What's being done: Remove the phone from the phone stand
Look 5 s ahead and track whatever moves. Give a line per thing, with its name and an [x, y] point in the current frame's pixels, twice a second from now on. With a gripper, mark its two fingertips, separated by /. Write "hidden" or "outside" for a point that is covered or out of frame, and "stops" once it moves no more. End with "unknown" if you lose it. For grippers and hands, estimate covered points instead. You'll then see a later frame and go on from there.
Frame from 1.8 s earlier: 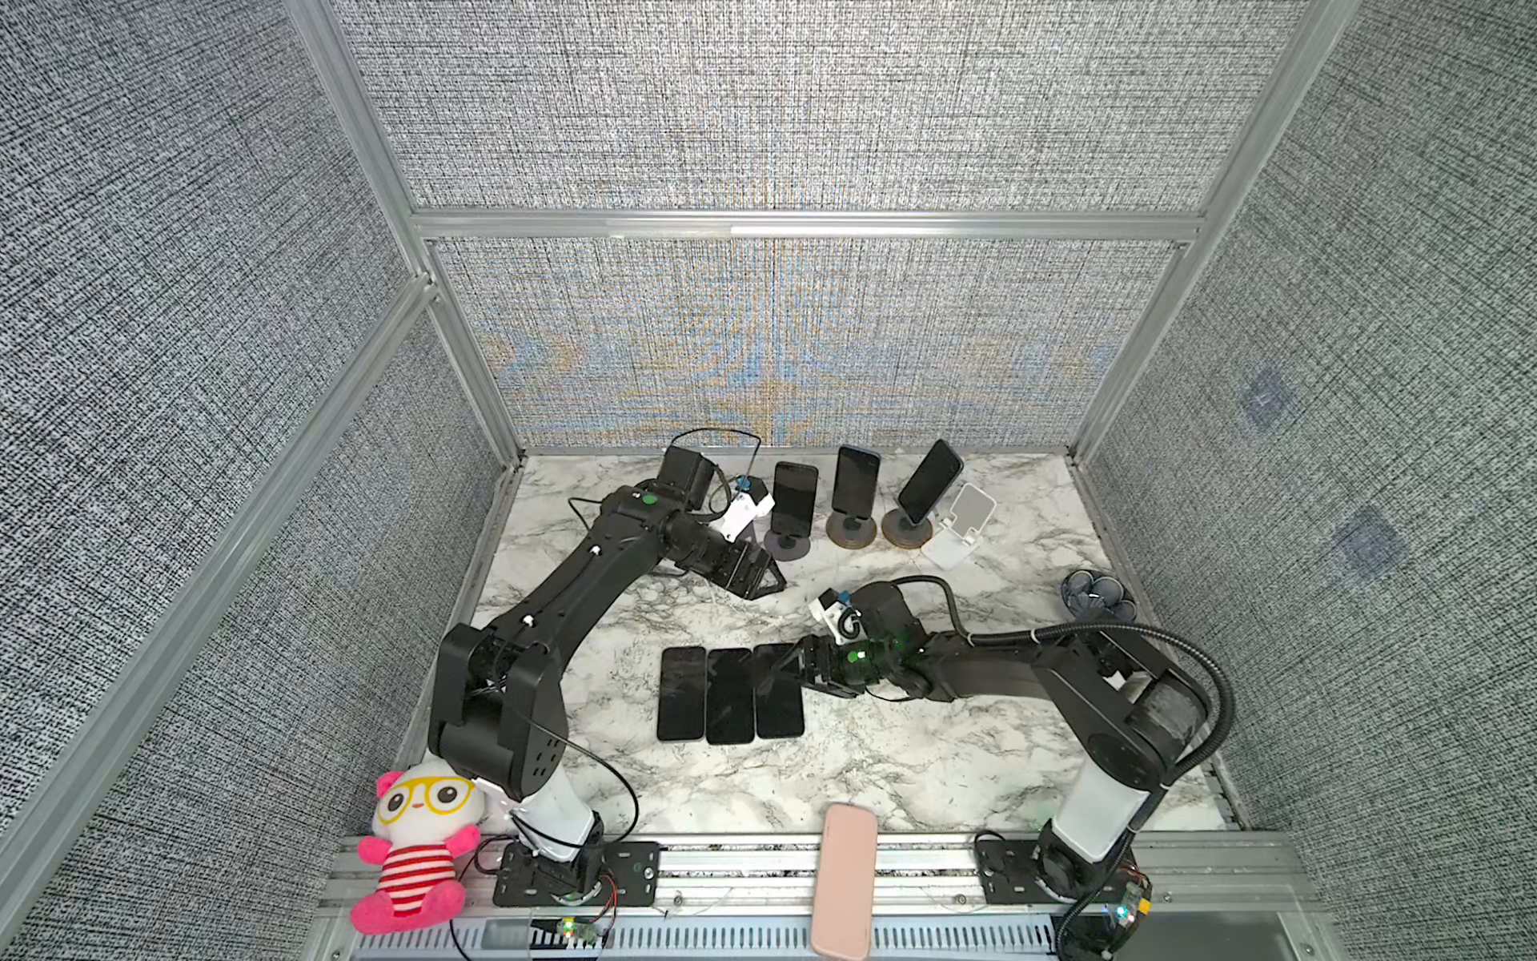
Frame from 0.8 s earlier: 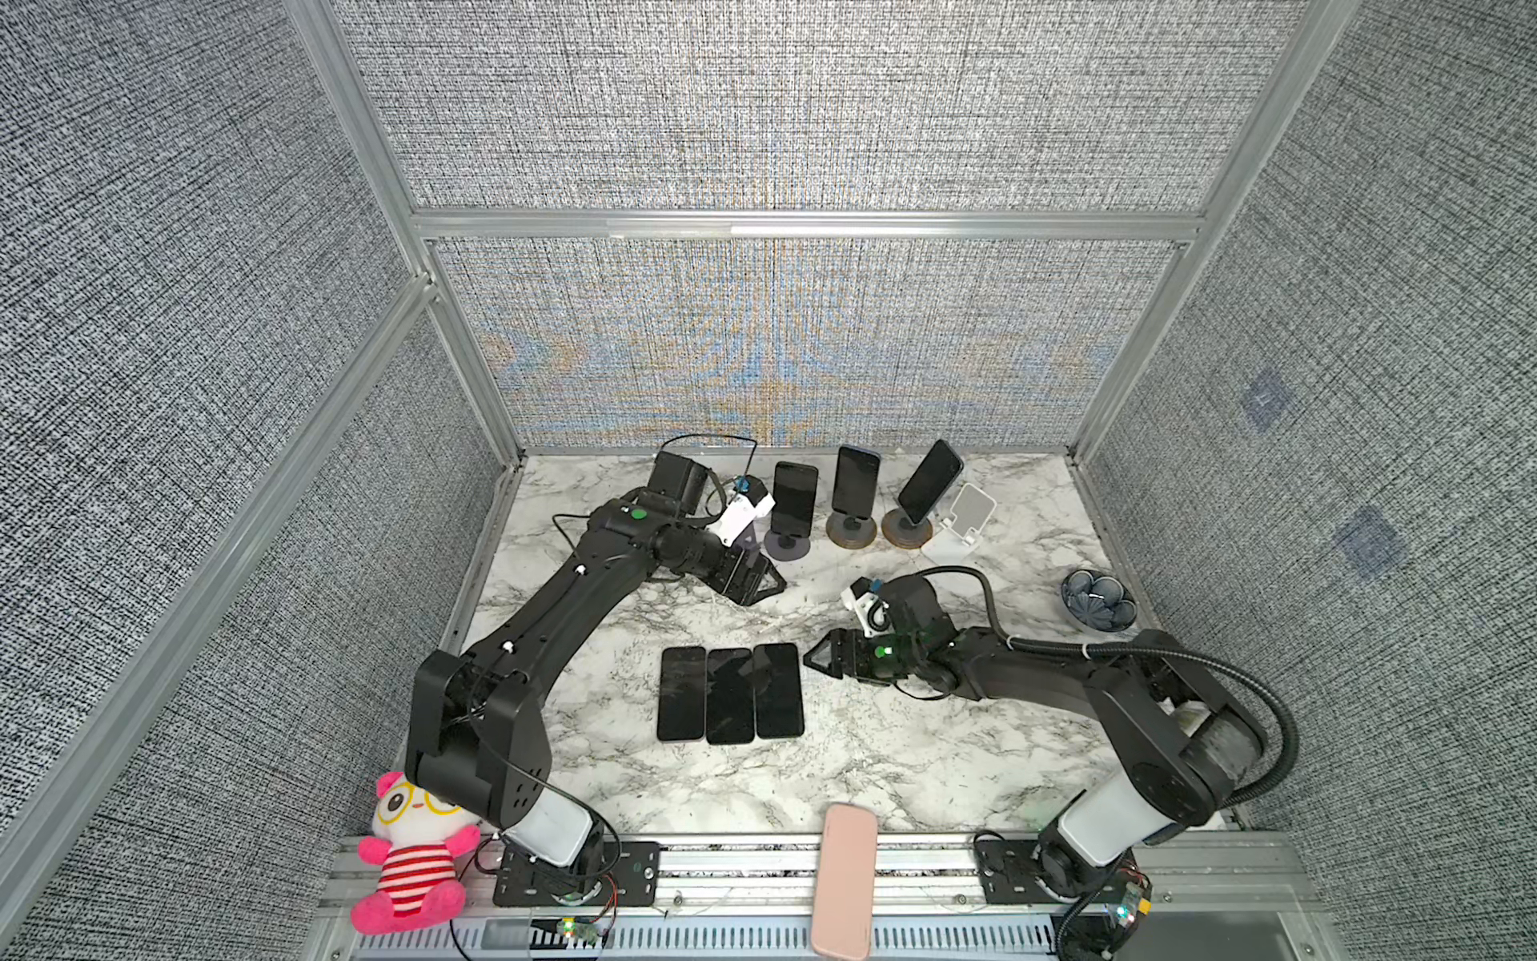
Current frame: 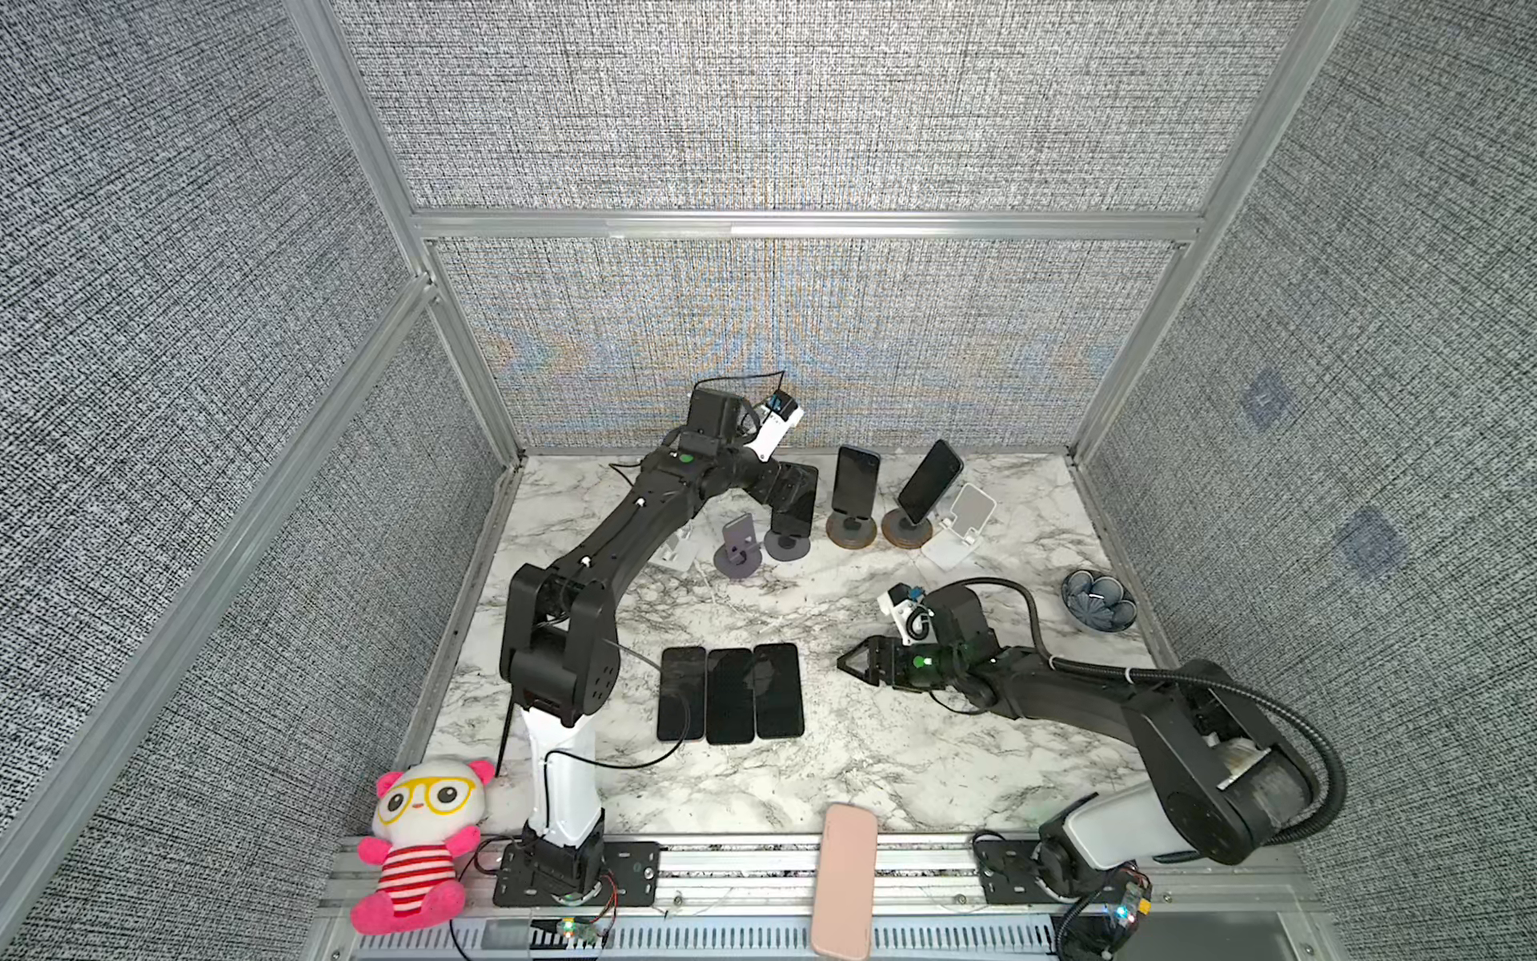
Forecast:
black smartphone: [795, 500] [795, 501] [795, 502] [804, 507] [845, 524] [858, 550] [867, 569] [867, 569] [864, 572] [847, 581] [826, 589]
robot's left gripper: [774, 451]/[812, 481] [783, 453]/[812, 487] [793, 463]/[816, 493] [800, 479]/[810, 492] [804, 479]/[811, 489] [792, 494]/[809, 514] [801, 535]/[826, 547] [785, 549]/[813, 557] [783, 547]/[812, 557] [782, 549]/[813, 559] [782, 568]/[838, 570]
robot's right gripper: [839, 663]/[866, 669] [845, 663]/[871, 669] [847, 667]/[873, 674] [847, 667]/[873, 675] [847, 668]/[874, 675] [881, 637]/[913, 642] [909, 575]/[910, 575] [884, 550]/[885, 550] [878, 551]/[879, 551] [869, 572]/[870, 572] [863, 613]/[873, 617]

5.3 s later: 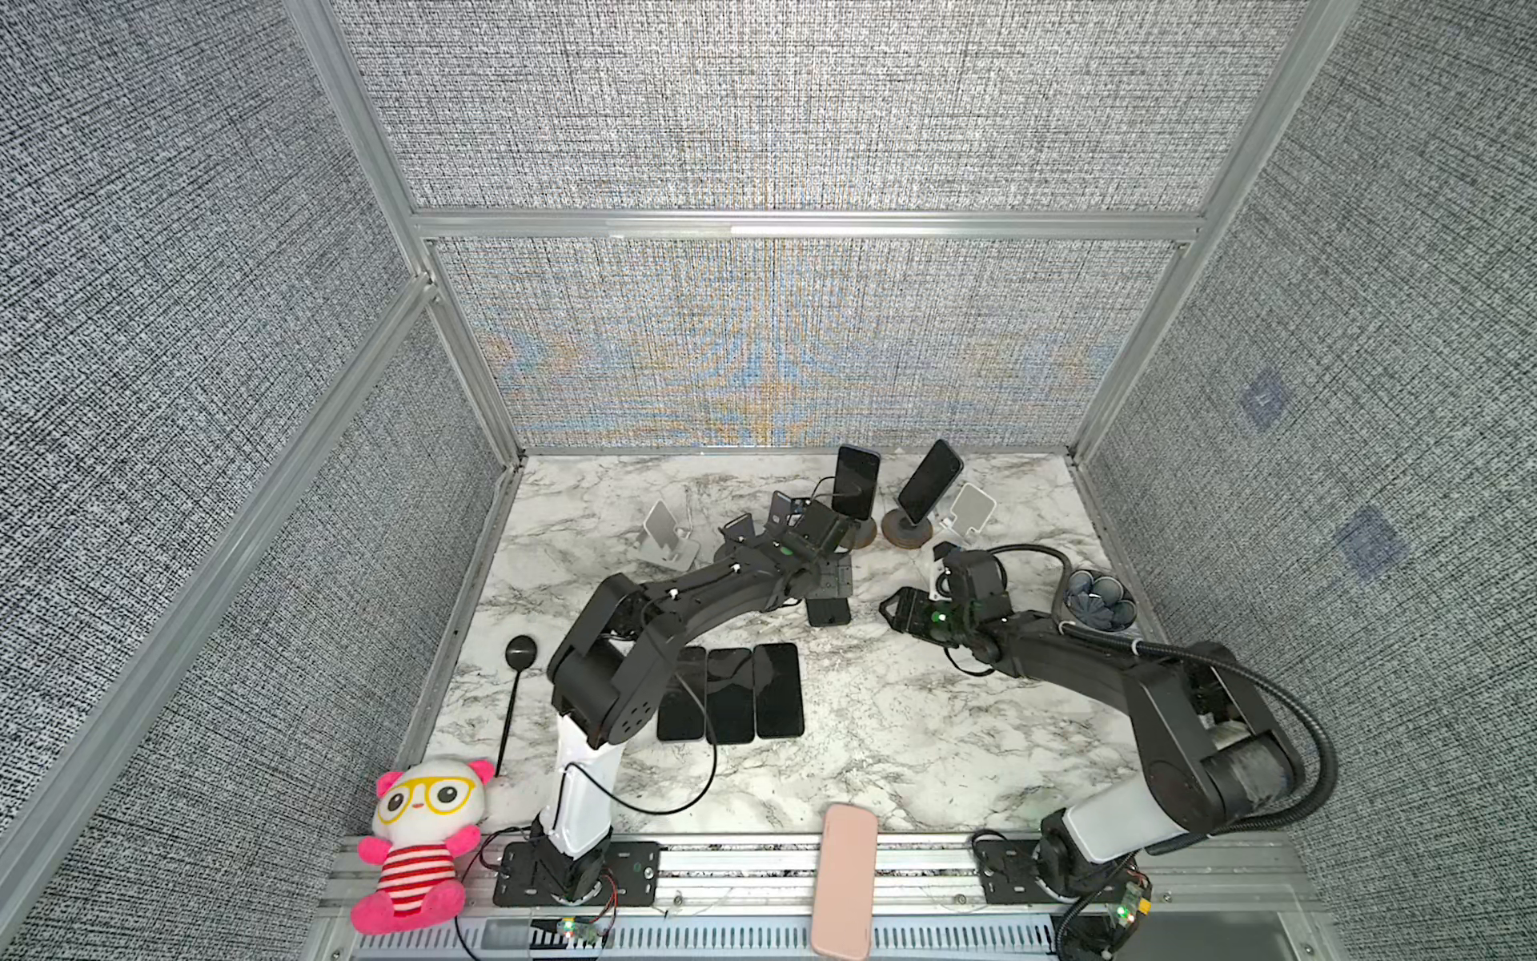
black smartphone: [826, 589] [826, 589] [827, 589] [828, 600] [830, 628] [843, 646] [856, 664] [850, 673] stops
robot's left gripper: [784, 577]/[840, 575] [793, 580]/[844, 579] [802, 594]/[844, 591] [806, 598]/[843, 599] [810, 620]/[847, 637] [834, 630]/[859, 659] [853, 652]/[863, 686] [850, 638]/[857, 693] [837, 649]/[839, 650] [834, 700]/[836, 700] [831, 700]/[833, 700]
robot's right gripper: [881, 607]/[908, 617] [901, 616]/[930, 627] [903, 615]/[932, 626] [911, 608]/[939, 620] [912, 607]/[939, 616] [899, 611]/[921, 619] [918, 646]/[942, 655] [911, 644]/[937, 651] [881, 628]/[888, 628] [875, 640]/[876, 640] [885, 665]/[886, 665]

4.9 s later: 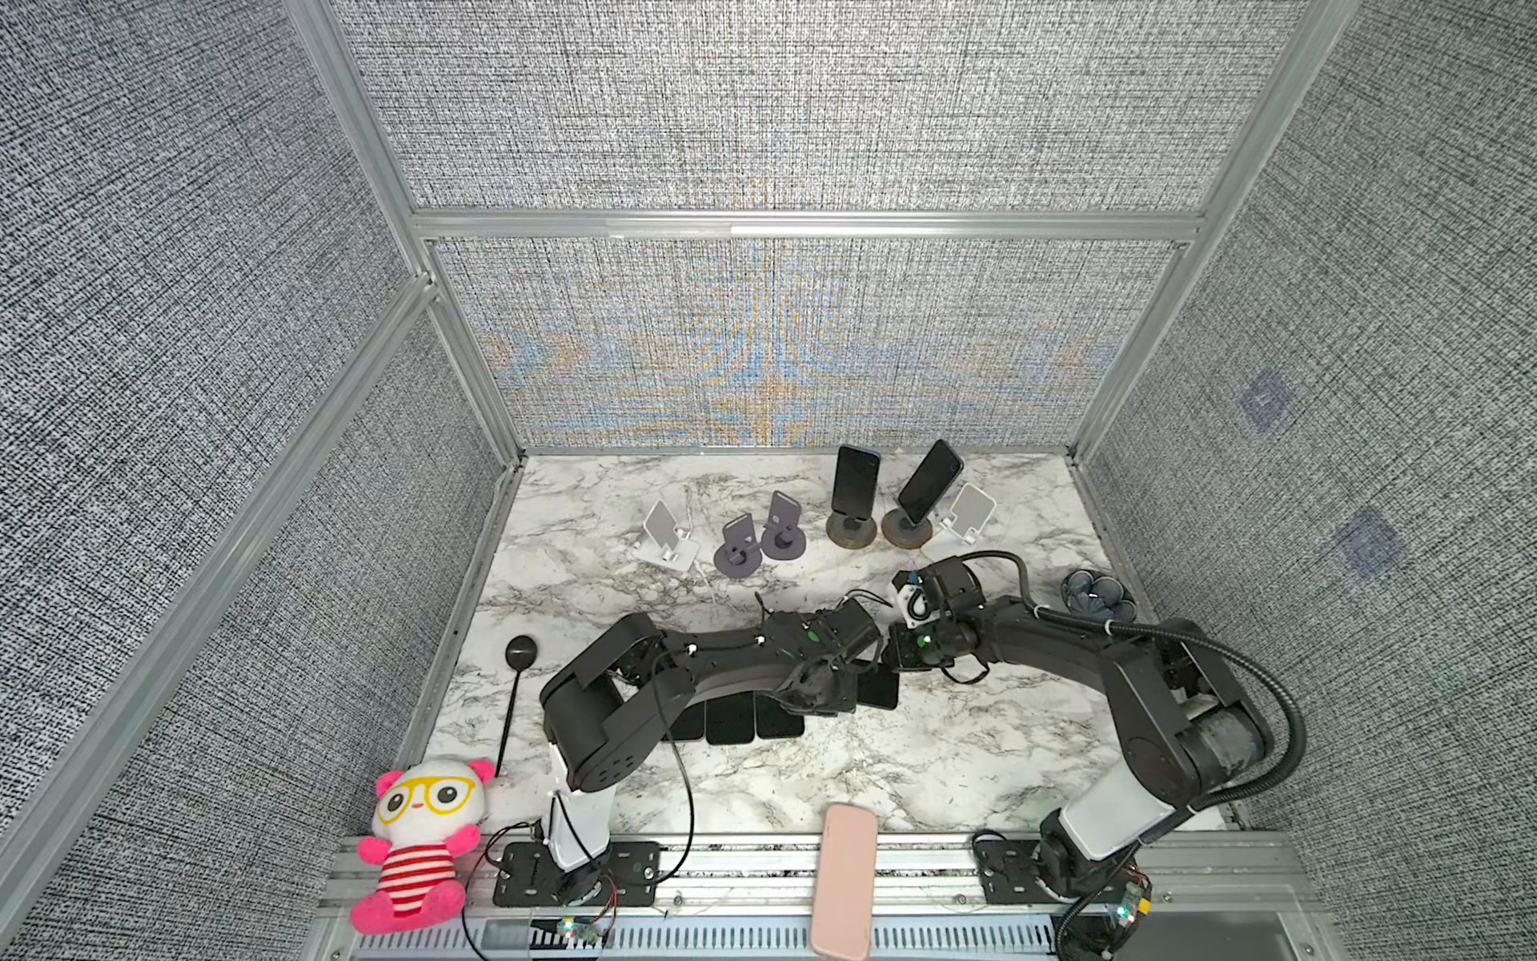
robot's left gripper: [830, 705]/[832, 705] [826, 677]/[828, 677] [790, 644]/[842, 647] [737, 642]/[789, 641] [740, 649]/[789, 648] [743, 645]/[792, 644] [752, 615]/[804, 617] [730, 522]/[789, 535] [684, 511]/[741, 528] [691, 512]/[746, 534] [696, 515]/[750, 538]
robot's right gripper: [882, 659]/[883, 659] [881, 690]/[882, 690] [883, 674]/[901, 677] [857, 657]/[871, 659] [836, 658]/[847, 659] [834, 670]/[845, 671] [845, 641]/[861, 641] [880, 545]/[899, 543] [885, 478]/[904, 476] [865, 440]/[886, 435] [860, 445]/[878, 440]

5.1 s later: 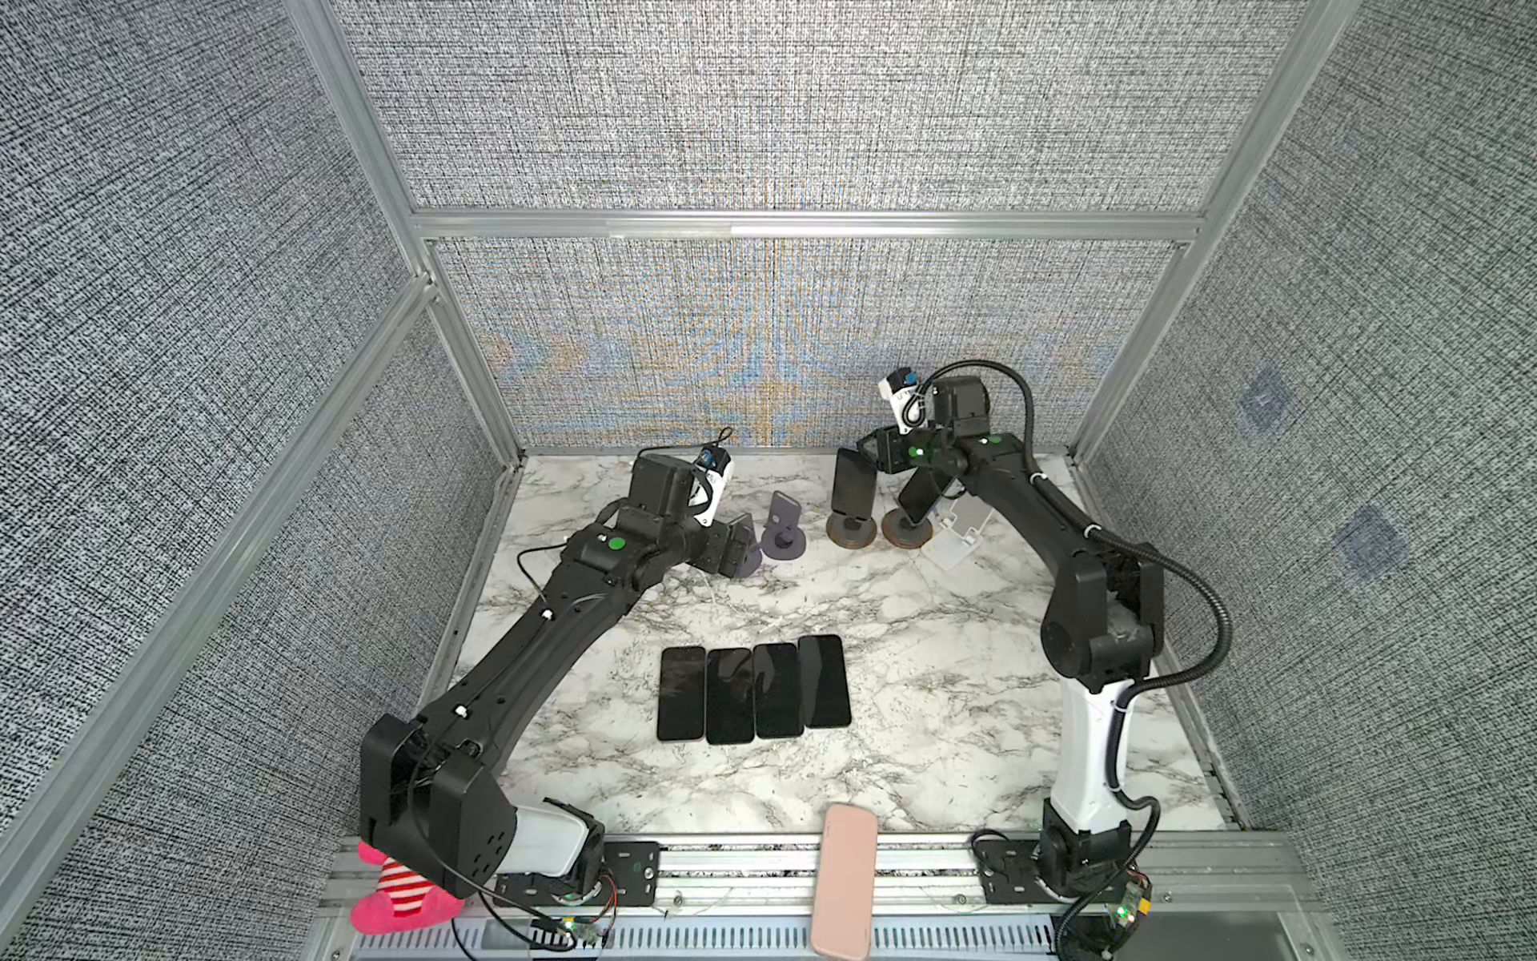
black smartphone: [855, 483] [855, 483] [853, 478] [853, 468] [855, 500] [850, 572] [841, 581] [826, 560] [811, 543] stops
robot's left gripper: [696, 515]/[750, 538] [697, 515]/[750, 538] [699, 516]/[752, 539] [700, 517]/[753, 540] [748, 521]/[785, 544] [824, 543]/[837, 561] [844, 558]/[845, 561] [824, 538]/[826, 540] [800, 524]/[804, 523] stops
robot's right gripper: [859, 445]/[876, 441] [857, 446]/[877, 441] [856, 458]/[873, 453] [867, 454]/[868, 453] [876, 485]/[877, 484] [875, 544]/[875, 543] [865, 548]/[865, 548] [885, 531]/[896, 525] [827, 577]/[855, 562] [795, 573]/[825, 557] [788, 573]/[819, 559]

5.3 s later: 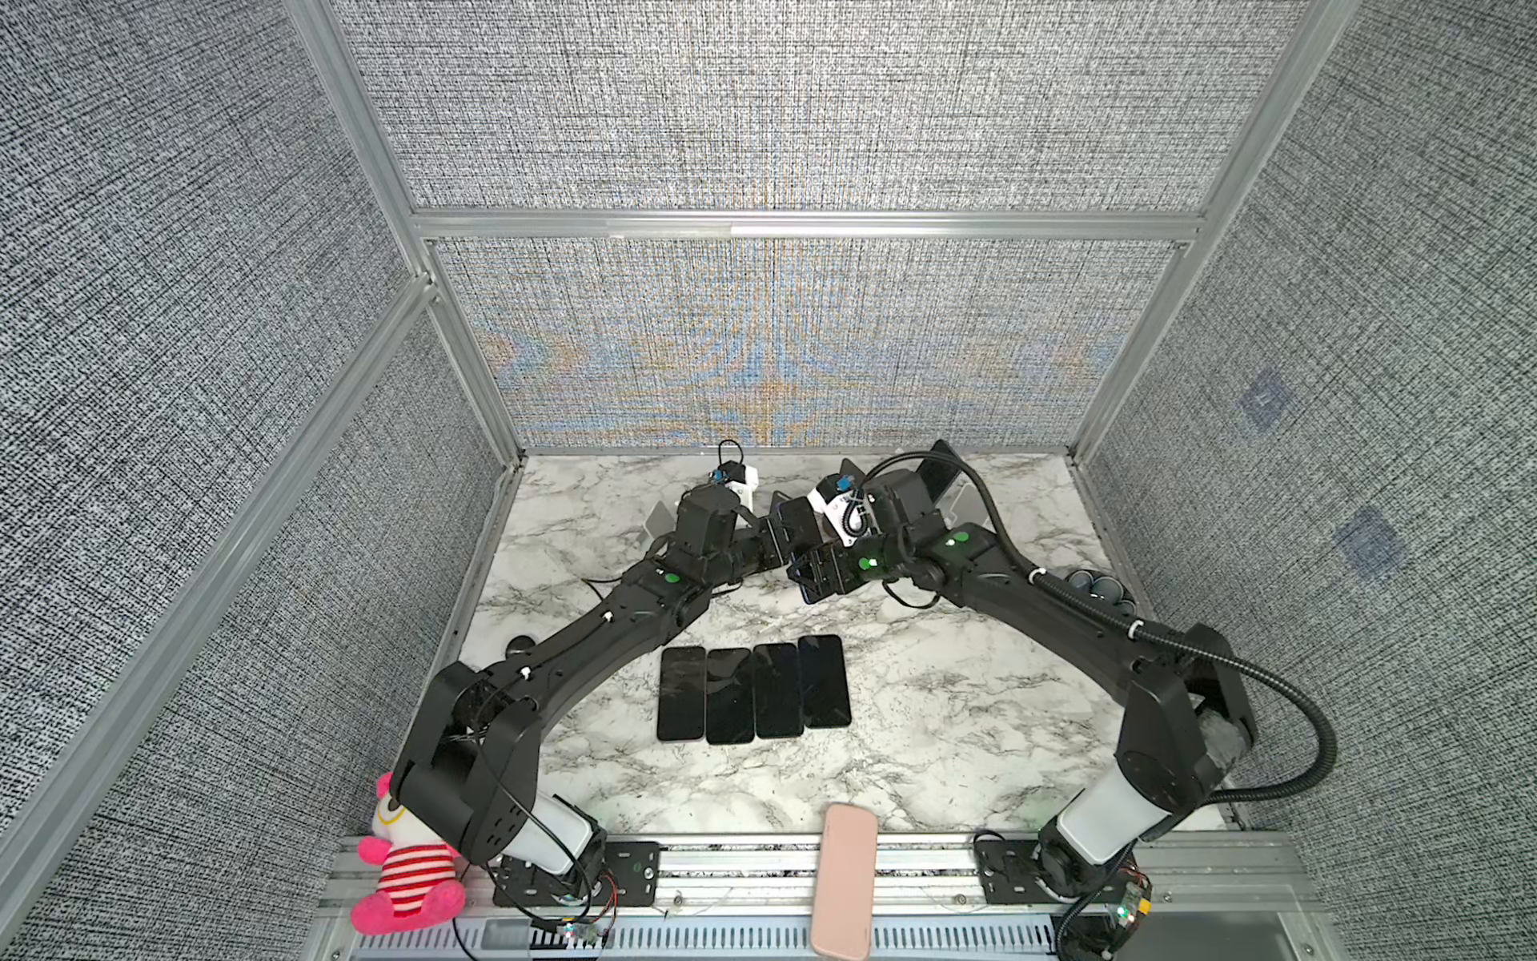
black smartphone: [807, 550] [814, 554] [833, 571] [881, 637] [891, 666] [884, 670] [877, 674] stops
robot's left gripper: [796, 531]/[799, 530] [797, 531]/[800, 530] [787, 542]/[822, 531] [714, 527]/[756, 519] [631, 600]/[670, 587] [623, 641]/[665, 625] [628, 639]/[669, 622] [627, 639]/[667, 622] [626, 637]/[666, 621] [636, 630]/[676, 616] [641, 626]/[682, 615]
robot's right gripper: [789, 573]/[820, 558] [793, 570]/[818, 559] [816, 582]/[842, 575] [877, 664]/[910, 662] [876, 689]/[911, 686] [863, 684]/[898, 682] [856, 689]/[891, 687] [849, 687]/[893, 684] [909, 634]/[937, 635] [962, 525]/[987, 528] [943, 459]/[971, 462]

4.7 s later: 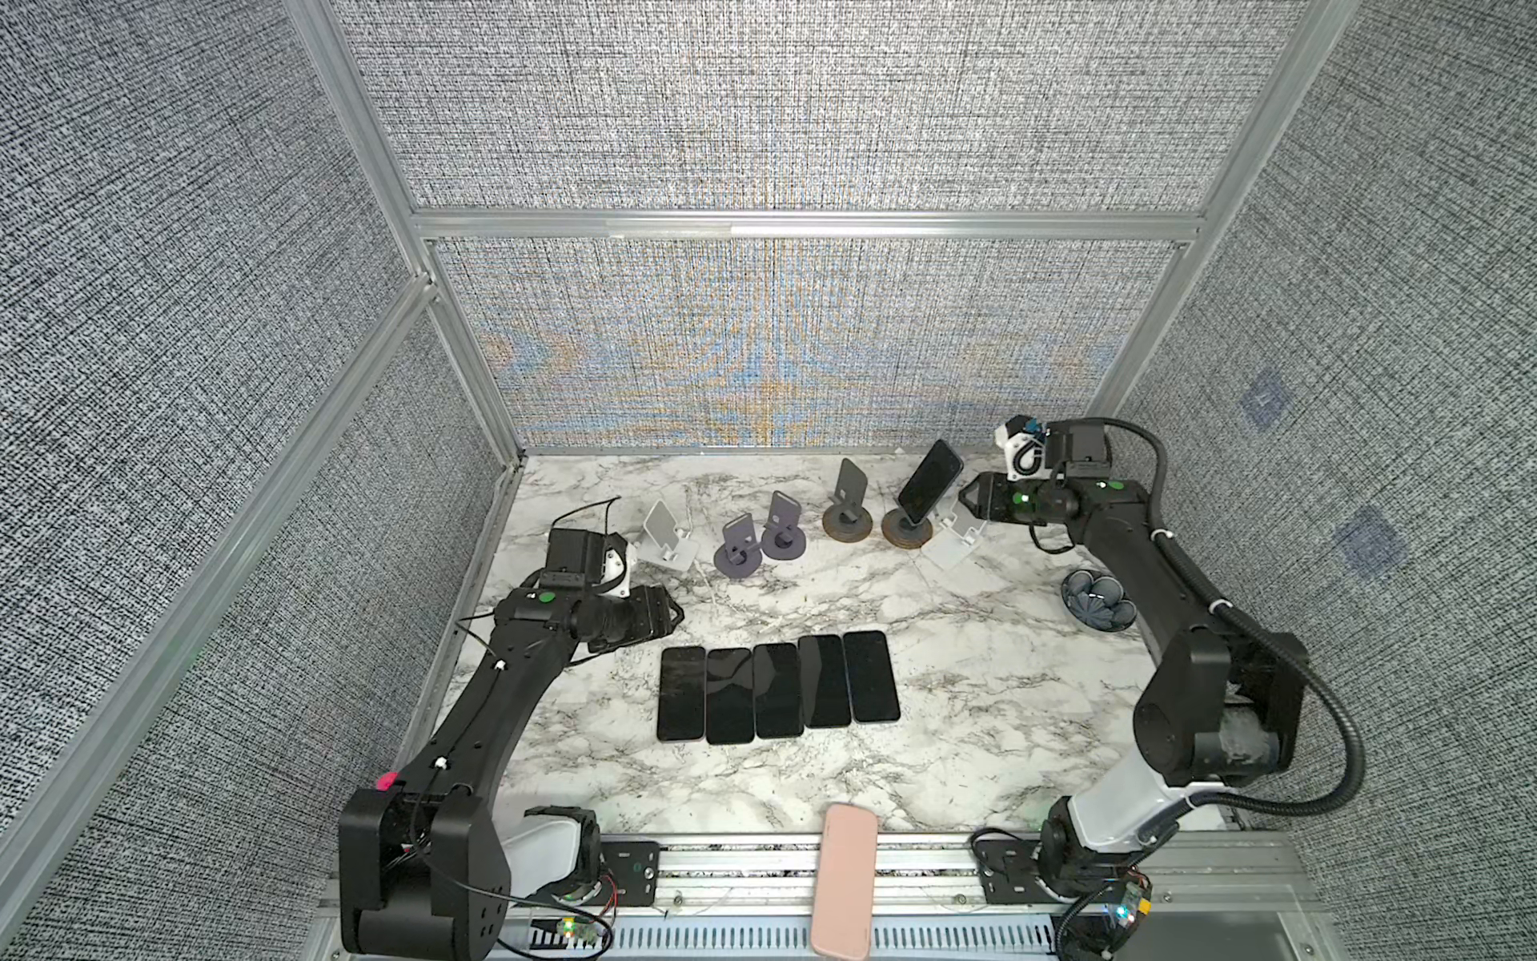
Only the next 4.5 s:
black smartphone: [929, 480] [929, 480] [929, 480] [929, 479] [920, 490] [903, 509] [848, 567] [829, 584] stops
robot's left gripper: [642, 627]/[682, 615] [641, 626]/[682, 615] [642, 627]/[684, 615] [643, 626]/[685, 615] [642, 625]/[684, 614] [668, 588]/[704, 585] [761, 556]/[785, 563] [800, 547]/[818, 555] [823, 550]/[830, 554] [826, 554]/[828, 554]
robot's right gripper: [961, 496]/[984, 499] [941, 456]/[967, 462] [948, 459]/[960, 463] [954, 458]/[957, 459] [964, 448]/[965, 448] [936, 482]/[937, 483] [876, 530]/[876, 530] [856, 542]/[856, 542] stops

